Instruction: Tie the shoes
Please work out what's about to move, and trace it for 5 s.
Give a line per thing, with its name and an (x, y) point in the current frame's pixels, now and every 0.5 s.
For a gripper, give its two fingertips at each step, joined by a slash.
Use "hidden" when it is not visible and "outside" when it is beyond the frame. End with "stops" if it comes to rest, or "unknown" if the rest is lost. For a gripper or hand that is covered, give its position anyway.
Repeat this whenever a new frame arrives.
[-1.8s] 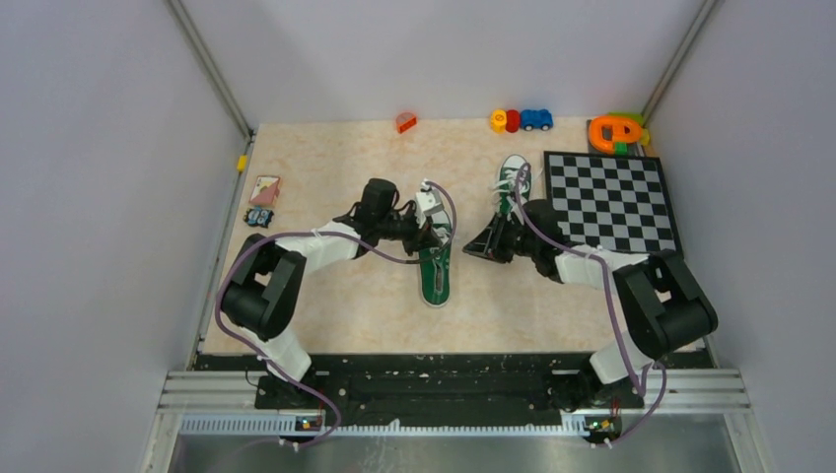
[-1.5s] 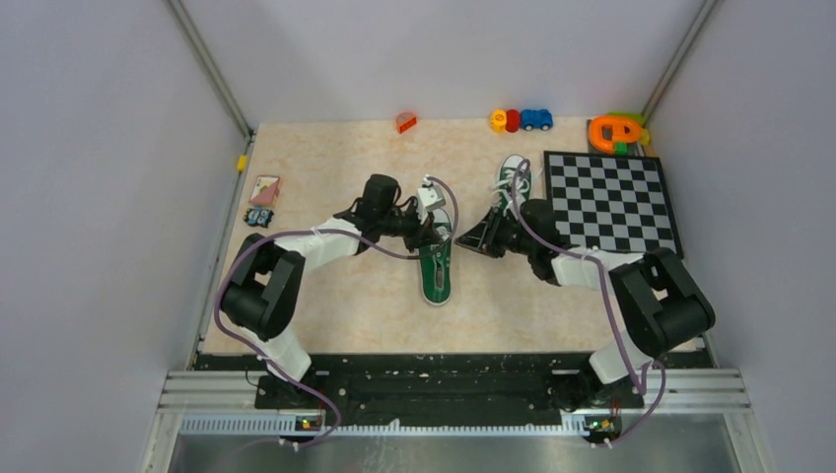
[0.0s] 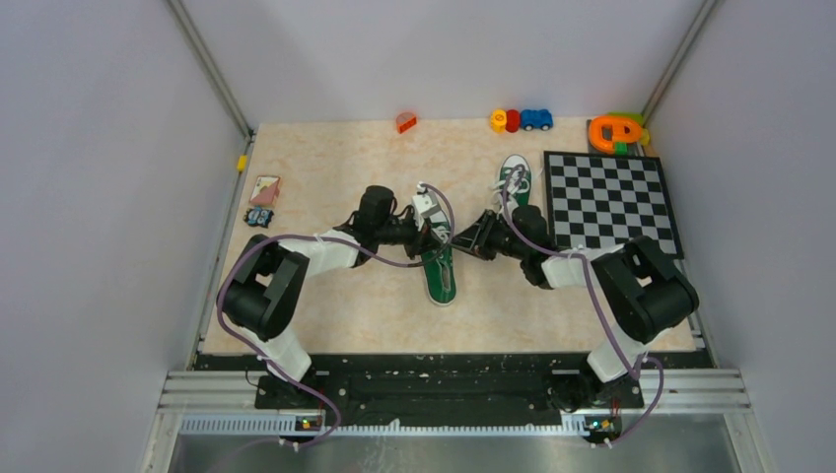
robot's left gripper: (444, 245)/(444, 245) (445, 245)/(445, 245) (445, 245)/(445, 245) (445, 246)/(445, 246) (445, 246)/(445, 246) (445, 246)/(445, 246) (445, 246)/(445, 246) (445, 247)/(445, 247) (436, 243)/(442, 257) (394, 214)/(420, 225) (395, 213)/(416, 217)

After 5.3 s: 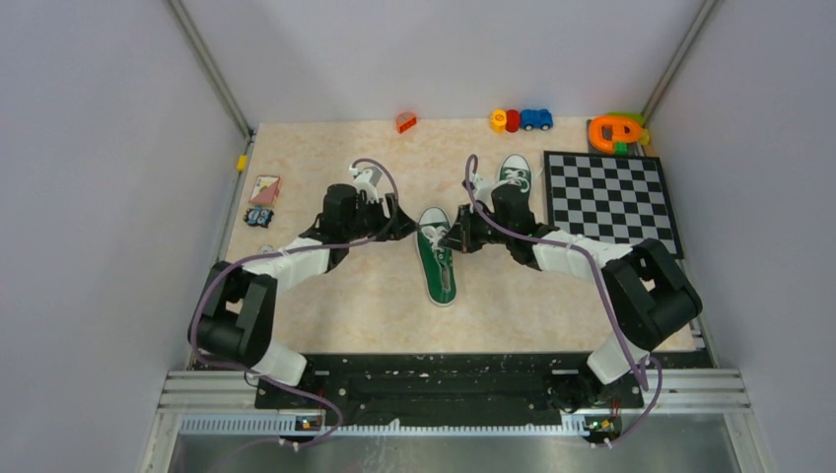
robot's left gripper: (401, 225)/(418, 225) (418, 230)/(425, 227) (423, 231)/(426, 230) (425, 236)/(430, 233) (428, 237)/(428, 237) (416, 239)/(416, 239) (409, 241)/(409, 241) (408, 256)/(408, 256) (403, 243)/(403, 243) (403, 248)/(403, 248) (404, 260)/(404, 260)
robot's right gripper: (439, 243)/(439, 243) (439, 244)/(439, 244) (439, 245)/(439, 245) (438, 245)/(438, 245) (443, 247)/(443, 247) (455, 251)/(455, 251) (463, 252)/(463, 252) (466, 257)/(466, 257) (461, 253)/(461, 253) (457, 268)/(457, 268) (467, 266)/(467, 266)

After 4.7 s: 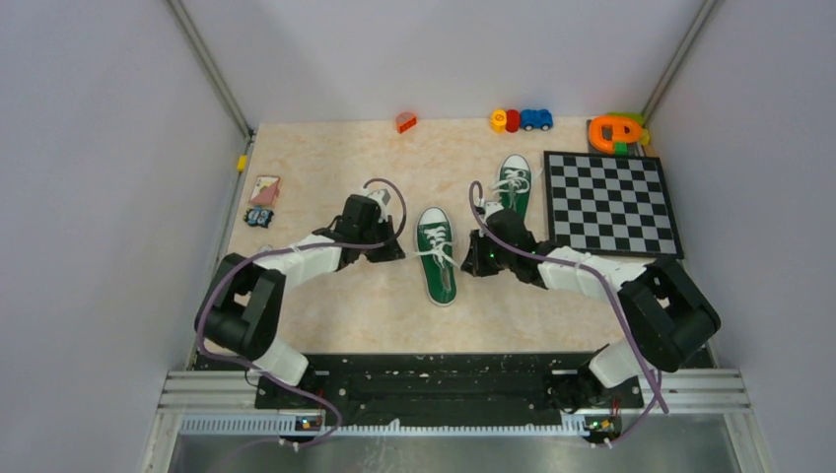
robot's left gripper: (402, 254)/(402, 254) (407, 257)/(407, 257) (407, 239)/(407, 239) (411, 240)/(411, 240) (412, 238)/(413, 238) (414, 238)/(414, 238) (421, 244)/(421, 244) (425, 244)/(425, 244) stops
robot's right gripper: (464, 267)/(464, 267) (470, 263)/(470, 263) (465, 252)/(467, 252) (457, 244)/(468, 242) (447, 248)/(455, 246) (447, 250)/(447, 250) (458, 249)/(458, 249) (467, 245)/(467, 245) (473, 247)/(473, 247) (473, 258)/(473, 258) (466, 257)/(476, 256)

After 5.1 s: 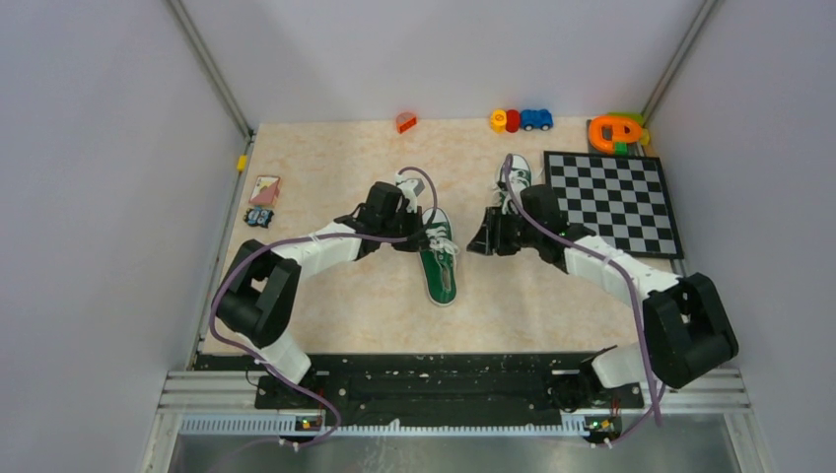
robot's left gripper: (431, 245)/(431, 245) (430, 245)/(430, 245) (430, 247)/(430, 247) (423, 248)/(423, 248) (414, 254)/(414, 254) (399, 257)/(414, 255) (411, 243)/(430, 228) (419, 236)/(435, 222) (422, 243)/(436, 230) (424, 236)/(424, 236) (421, 247)/(421, 247)
robot's right gripper: (469, 247)/(479, 247) (456, 246)/(464, 249) (453, 247)/(457, 249) (464, 255)/(464, 255) (475, 257)/(475, 257) (476, 257)/(476, 257) (474, 257)/(474, 257) (473, 256)/(473, 256) (473, 256)/(473, 256) (474, 258)/(474, 258) (479, 261)/(479, 261)

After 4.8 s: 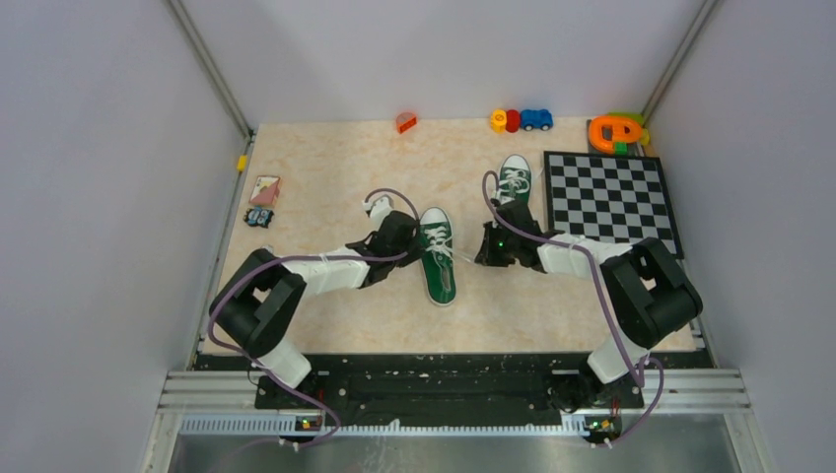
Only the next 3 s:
robot's left gripper: (420, 246)/(420, 246) (423, 246)/(423, 246) (421, 245)/(424, 244) (364, 237)/(395, 228) (285, 249)/(319, 233) (270, 233)/(304, 220) (280, 232)/(314, 223)
robot's right gripper: (477, 260)/(477, 260) (481, 262)/(481, 262) (481, 260)/(486, 260) (506, 212)/(526, 213) (567, 227)/(595, 233) (570, 240)/(595, 243) (566, 221)/(602, 228)

